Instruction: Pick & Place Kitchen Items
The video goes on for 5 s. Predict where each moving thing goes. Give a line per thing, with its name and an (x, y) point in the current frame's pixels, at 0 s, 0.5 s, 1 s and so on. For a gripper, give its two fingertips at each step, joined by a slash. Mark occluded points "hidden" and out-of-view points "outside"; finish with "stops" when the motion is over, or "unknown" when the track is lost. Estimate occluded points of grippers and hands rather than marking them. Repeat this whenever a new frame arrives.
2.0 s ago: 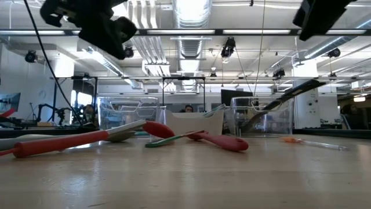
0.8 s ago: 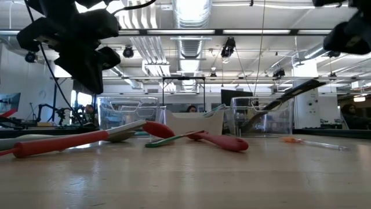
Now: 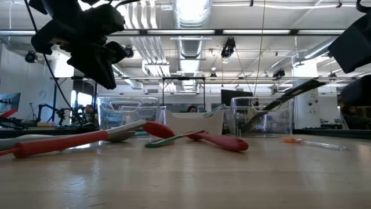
red silicone spatula: hidden hidden hidden hidden (354, 96) (304, 58) (254, 20) (229, 10) (222, 12) (221, 12) (201, 21)
robot's left gripper: (112, 87)/(109, 87) (115, 85)/(113, 85) (119, 85)/(117, 85) (119, 85)/(117, 85) (119, 85)/(117, 85) (126, 79)/(124, 80) (161, 38)/(160, 38) outside outside outside outside
robot's right gripper: outside outside outside outside outside (291, 23)/(290, 23) outside outside outside outside outside

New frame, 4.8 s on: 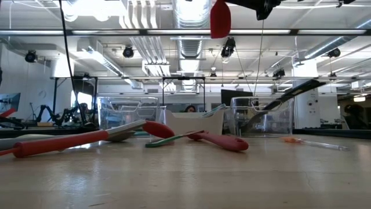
red silicone spatula: (220, 14) (172, 30) (150, 65) (142, 97) (136, 111) (131, 119) (132, 125) (133, 130) stops
robot's left gripper: outside (183, 10)/(184, 9) (157, 63)/(158, 62) (151, 98)/(152, 98) (142, 115)/(143, 115) (140, 122)/(141, 122) (142, 124)/(144, 123) (138, 120)/(141, 118) (141, 89)/(145, 86) (143, 44)/(146, 40) (141, 18)/(141, 11)
robot's right gripper: outside outside (222, 0)/(222, 4) (222, 5)/(222, 8) (222, 10)/(223, 13) (222, 10)/(223, 13) (222, 11)/(222, 14) (222, 11)/(223, 14) (224, 18)/(224, 21) stops

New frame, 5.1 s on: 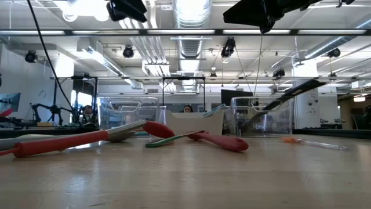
red spoon with steel shaft: (93, 137) (93, 137) (93, 137) (91, 137) (88, 136) (95, 107) (115, 58) (144, 30) (169, 23) (189, 21) (203, 19)
robot's left gripper: (144, 23)/(144, 14) (133, 86)/(136, 80) (134, 110)/(139, 106) (134, 127)/(141, 124) (141, 142)/(150, 140) (147, 126)/(149, 125) (167, 40)/(167, 37) outside outside outside outside
robot's right gripper: (225, 18)/(225, 20) (224, 16)/(224, 19) (223, 14)/(224, 17) (223, 14)/(224, 17) (223, 14)/(224, 17) (223, 15)/(224, 17) (223, 13)/(223, 16) (206, 6)/(206, 11) outside/(199, 6) outside/(190, 1) outside

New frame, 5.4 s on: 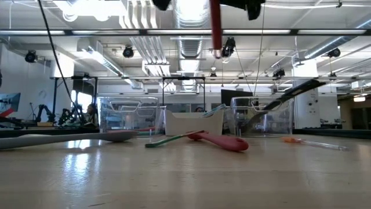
red spoon with steel shaft: (215, 17) (259, 26) (273, 45) (273, 68) (282, 80) (297, 88) (284, 83) (277, 91) (273, 100) (270, 103) (269, 102)
robot's left gripper: outside (159, 18)/(162, 10) (159, 19)/(163, 12) (158, 21)/(162, 14) (157, 25)/(161, 18) (157, 23)/(161, 16) (158, 21)/(162, 14) (158, 22)/(162, 14) (158, 22)/(162, 15) (158, 23)/(161, 15) (155, 29)/(159, 23)
robot's right gripper: outside (256, 22)/(257, 23) (280, 50)/(281, 50) (275, 72)/(276, 72) (277, 80)/(279, 80) (304, 91)/(305, 91) (286, 84)/(288, 84) (276, 94)/(278, 94) (276, 97)/(279, 97) (269, 89)/(274, 91) (255, 52)/(258, 54)

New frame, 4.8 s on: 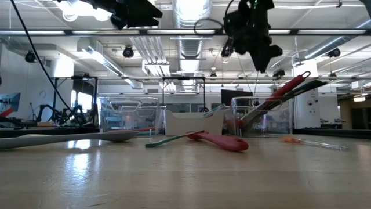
green knife: (173, 138) (173, 138) (173, 138) (174, 138) (176, 138) (173, 138) (166, 137) (170, 117) (176, 47) (173, 14) (176, 7)
robot's left gripper: (157, 23)/(161, 16) (149, 43)/(152, 37) (153, 76)/(159, 71) (170, 105)/(180, 102) (169, 129)/(180, 128) (172, 139)/(184, 138) (175, 141)/(181, 141) (185, 118)/(187, 117) (190, 39)/(191, 38) outside outside
robot's right gripper: (260, 70)/(263, 72) (248, 21)/(249, 24) outside outside outside/(244, 0) outside/(243, 0) outside outside/(243, 0) outside/(238, 2) (200, 2)/(201, 3) outside

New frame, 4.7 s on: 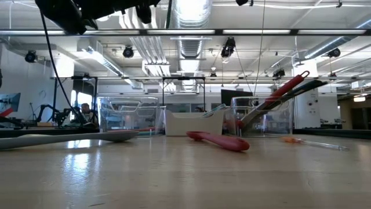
green knife: (170, 8) (181, 7) (194, 6) (197, 7) (226, 12) (217, 45) (209, 77) (201, 98) (199, 106) (198, 109) (197, 112)
robot's left gripper: outside outside outside outside (186, 12)/(188, 3) (162, 31)/(166, 26) (155, 20)/(158, 14) (153, 17)/(156, 10) stops
robot's right gripper: outside outside outside outside (220, 11)/(221, 11) (223, 52)/(224, 52) (220, 82)/(220, 82) (219, 103)/(219, 103) (220, 108)/(220, 108) (219, 109)/(220, 109) (218, 105)/(220, 105)

